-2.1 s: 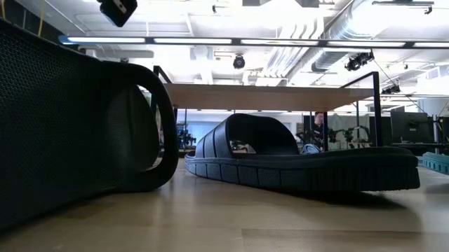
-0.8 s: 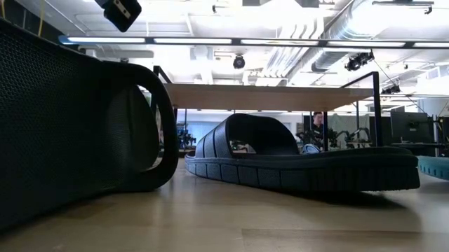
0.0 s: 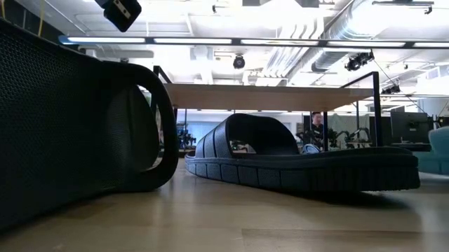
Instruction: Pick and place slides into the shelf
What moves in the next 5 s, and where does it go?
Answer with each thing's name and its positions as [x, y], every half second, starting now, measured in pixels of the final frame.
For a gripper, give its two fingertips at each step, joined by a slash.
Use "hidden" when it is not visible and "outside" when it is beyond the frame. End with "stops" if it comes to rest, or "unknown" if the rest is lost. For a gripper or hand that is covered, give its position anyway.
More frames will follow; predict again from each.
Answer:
teal slide sandal: [438, 156] [397, 131] hidden hidden hidden hidden hidden hidden hidden hidden [326, 148]
teal slide sandal: hidden hidden [386, 115] [384, 118] [384, 118] [384, 118] [384, 118] [384, 118] [384, 118] [386, 110] [396, 82]
robot's right gripper: outside [412, 100]/[412, 100] [361, 110]/[361, 110] [359, 109]/[359, 109] [358, 115]/[358, 115] [352, 118]/[353, 116] [355, 120]/[355, 111] [430, 89]/[421, 86] outside [421, 180]/[421, 180] [384, 168]/[384, 168]

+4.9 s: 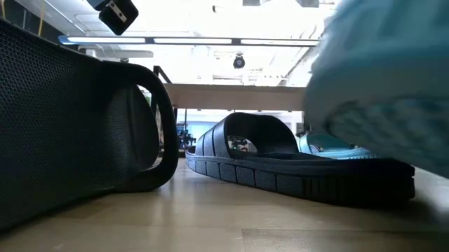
teal slide sandal: [394, 78] [402, 95] [409, 111] [415, 116] [416, 112] [416, 112] [416, 112] [411, 113] [373, 68] [335, 22] [314, 3]
robot's left gripper: outside outside outside outside outside outside outside outside outside outside [207, 4]/outside
robot's right gripper: [388, 169]/[388, 169] [381, 162]/[381, 162] [387, 148]/[387, 148] [412, 35]/[412, 35] outside outside outside outside [336, 9]/[336, 9] outside outside

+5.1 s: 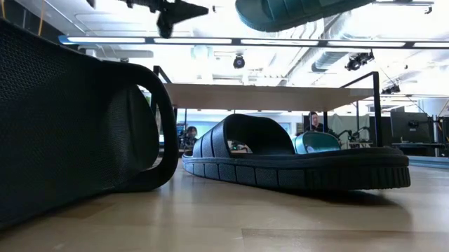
teal slide sandal: [311, 0] [295, 5] [290, 3] [284, 2] [283, 3] [284, 3] [270, 1] hidden [279, 0] [281, 0] [276, 0]
robot's left gripper: [210, 10]/outside [224, 17]/[224, 0] [224, 22]/[226, 6] [224, 19]/[226, 4] [225, 13]/[225, 11] [225, 13]/[225, 11] [223, 5]/[223, 2] outside outside outside outside
robot's right gripper: outside outside outside outside outside outside outside outside outside [332, 27]/outside [325, 34]/[318, 6]

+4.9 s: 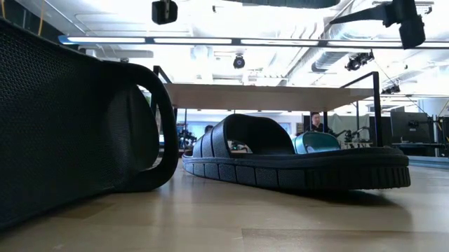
teal slide sandal: [277, 0] [272, 1] [270, 1] [274, 0] hidden [280, 9] [292, 53] [304, 98] [315, 134] [317, 138] [319, 142]
wooden shelf with black frame: [265, 118] [265, 118] [265, 118] [265, 118] [265, 118] [265, 118] [265, 118] [265, 118] [266, 118] [270, 117] [274, 117]
robot's left gripper: outside outside outside [203, 4]/outside outside stops
robot's right gripper: [327, 32]/[320, 4] [319, 30]/[314, 14] [319, 20]/[318, 16] outside outside outside [431, 83]/[426, 84] [379, 137]/[376, 134] [338, 144]/[336, 140] [321, 150]/[320, 146] [336, 150]/[336, 146]

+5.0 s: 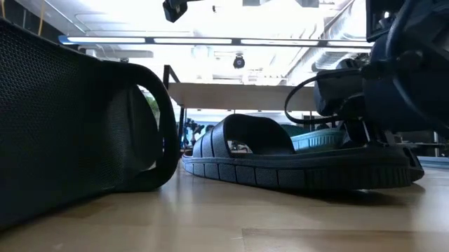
teal slide sandal: [319, 142] [321, 143] [328, 144] [336, 146] [344, 147] stops
robot's left gripper: outside outside [202, 2]/outside outside outside outside [192, 11]/outside [192, 11]/outside [192, 11]/outside [191, 11]/outside [175, 3]/outside
robot's right gripper: [336, 150]/[336, 146] [338, 155]/[336, 146] [333, 156]/[330, 136] [342, 157]/[336, 131] [375, 106]/[371, 93] [436, 124]/[435, 124] [356, 155]/[356, 155] [333, 161]/[333, 161] [322, 158]/[322, 158] [325, 151]/[325, 151] [340, 120]/[340, 120]

